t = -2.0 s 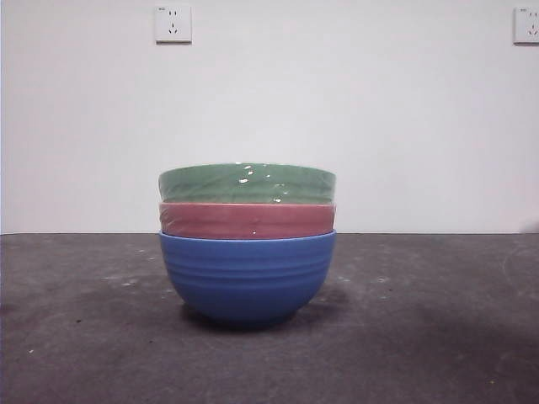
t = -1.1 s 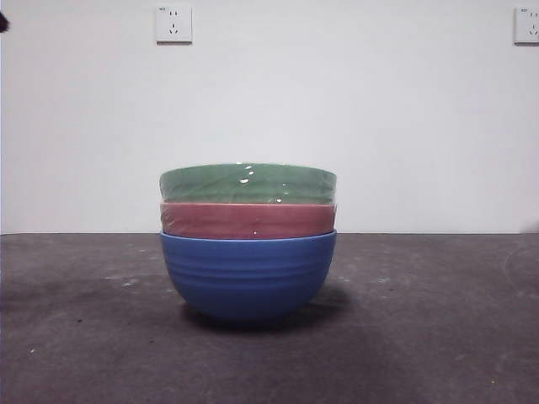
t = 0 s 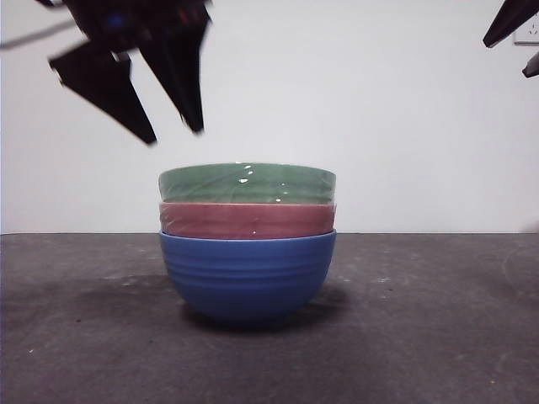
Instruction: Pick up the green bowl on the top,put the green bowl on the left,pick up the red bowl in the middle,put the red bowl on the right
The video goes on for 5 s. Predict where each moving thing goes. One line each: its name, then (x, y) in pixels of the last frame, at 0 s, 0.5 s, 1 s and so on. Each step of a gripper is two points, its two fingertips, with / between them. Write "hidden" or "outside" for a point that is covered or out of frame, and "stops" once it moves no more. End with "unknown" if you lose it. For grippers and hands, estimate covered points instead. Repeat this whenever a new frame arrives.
green bowl: (248, 212) (248, 212) (247, 198) (209, 142) (116, 210) (80, 259) (81, 272) stops
red bowl: (248, 248) (248, 248) (254, 248) (259, 251) (259, 251) (259, 251) (259, 251) (259, 251) (259, 251) (262, 245) (271, 191)
blue bowl: (248, 276) (248, 276) (255, 277) (259, 279) stops
left gripper: (153, 142)/(200, 131) (173, 208)/(184, 204) (177, 161)/(187, 161) (136, 109)/(148, 108) (41, 180)/(51, 179) (11, 226)/(21, 225) (0, 171)/(36, 153) (0, 46)/(29, 15) outside outside outside
right gripper: (486, 45)/(525, 74) (487, 45)/(526, 74) (487, 45)/(525, 74) (486, 45)/(525, 73) (485, 42)/(523, 70) (484, 41)/(522, 70) (442, 51)/(481, 78) (362, 114)/(395, 129) (321, 219)/(334, 220) (326, 213)/(334, 212) (333, 152)/(341, 150)

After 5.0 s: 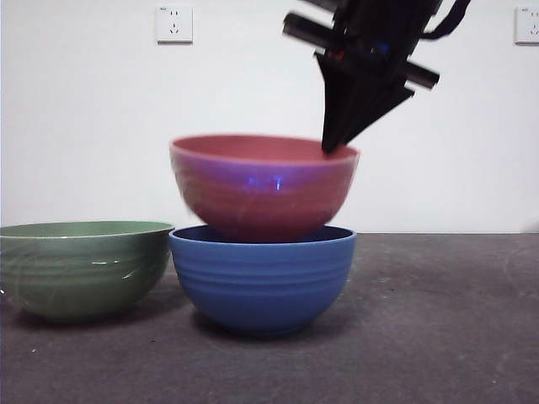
red bowl: (264, 190) (432, 207) (469, 249) (449, 274) stops
right gripper: (327, 151)/(335, 150) (480, 155)/(482, 154) (520, 200)/(526, 200) (462, 127)/(482, 135) outside outside outside outside outside outside outside

